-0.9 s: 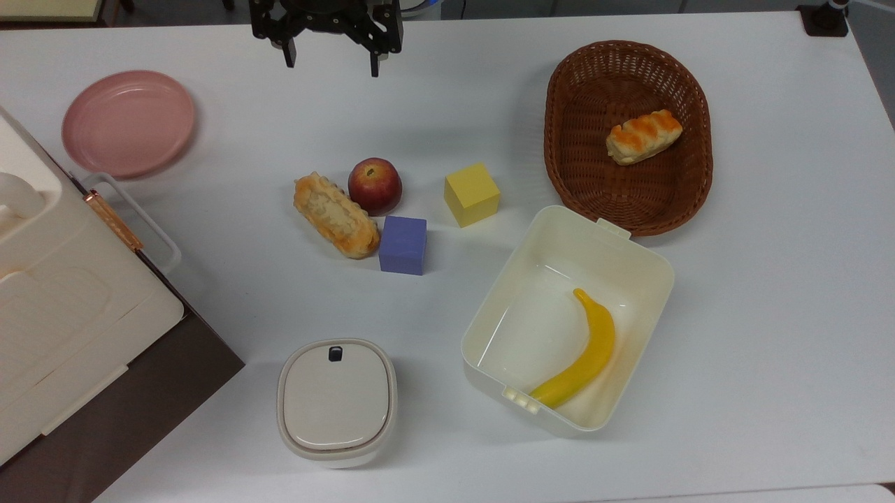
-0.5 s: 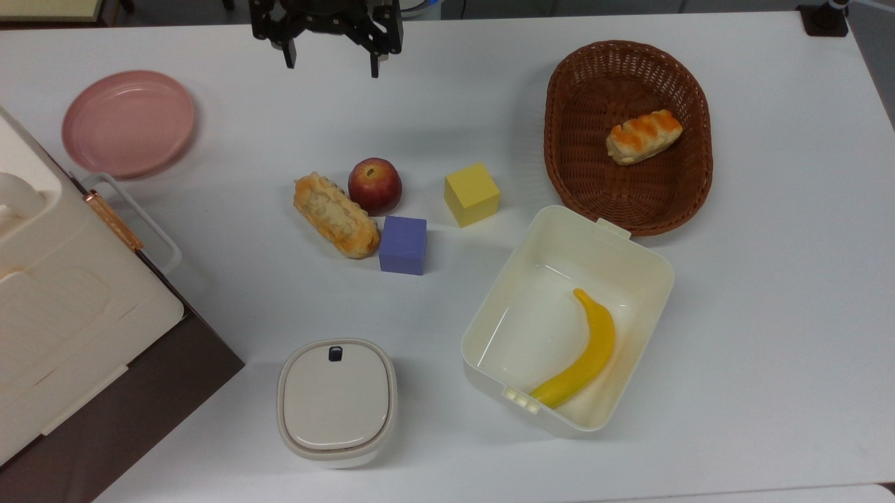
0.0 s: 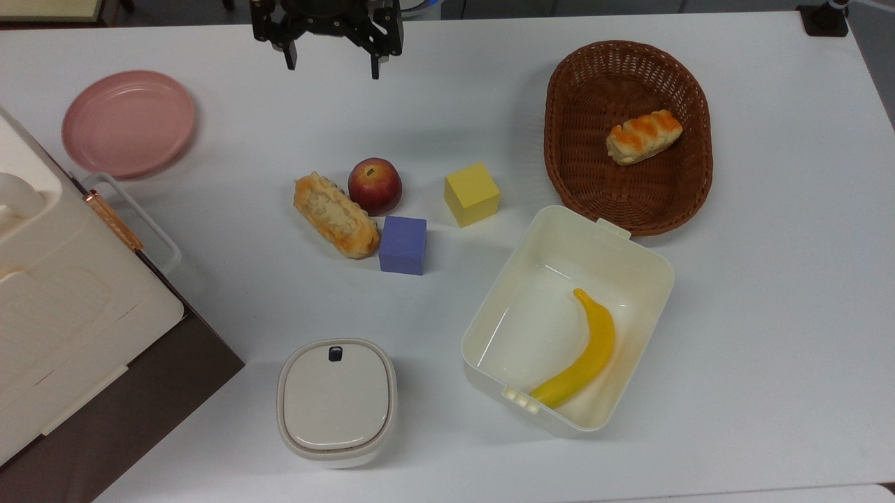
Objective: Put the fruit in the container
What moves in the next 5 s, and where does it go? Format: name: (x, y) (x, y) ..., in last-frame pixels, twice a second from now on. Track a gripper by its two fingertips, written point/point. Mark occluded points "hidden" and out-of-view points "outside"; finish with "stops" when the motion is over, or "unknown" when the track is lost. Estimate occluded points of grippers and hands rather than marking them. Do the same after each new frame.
red apple: (375, 186) (375, 186) (375, 186) (375, 186) (375, 186) (386, 186) (416, 188) (515, 221) (572, 261) (554, 304) (538, 346)
gripper: (297, 64)/(373, 73) (312, 98)/(384, 104) (339, 151)/(402, 155) (342, 171)/(402, 174) (349, 179)/(403, 180) (354, 178)/(405, 180) (382, 182)/(441, 181) (479, 220)/(542, 212) (543, 269)/(604, 258) (536, 272)/(608, 259) (474, 233)/(549, 226)

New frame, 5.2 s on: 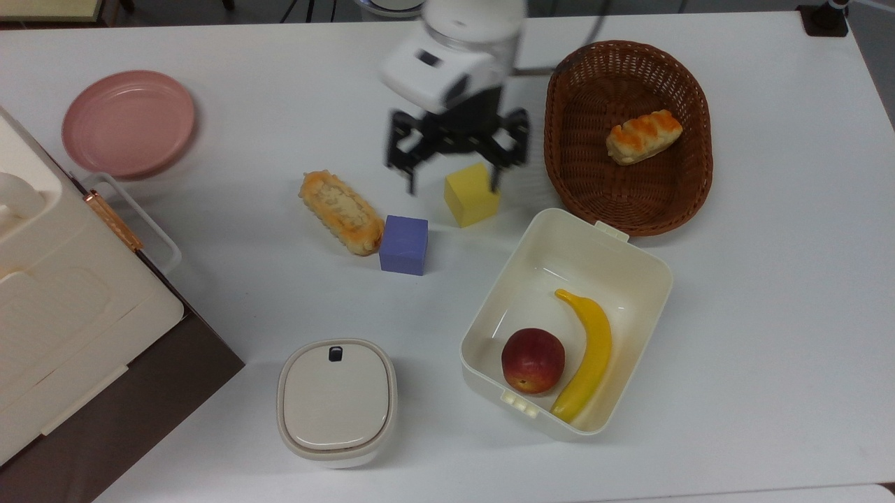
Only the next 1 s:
gripper: (420, 194)/(495, 192) (292, 73)/(369, 79) (272, 56)/(348, 62)

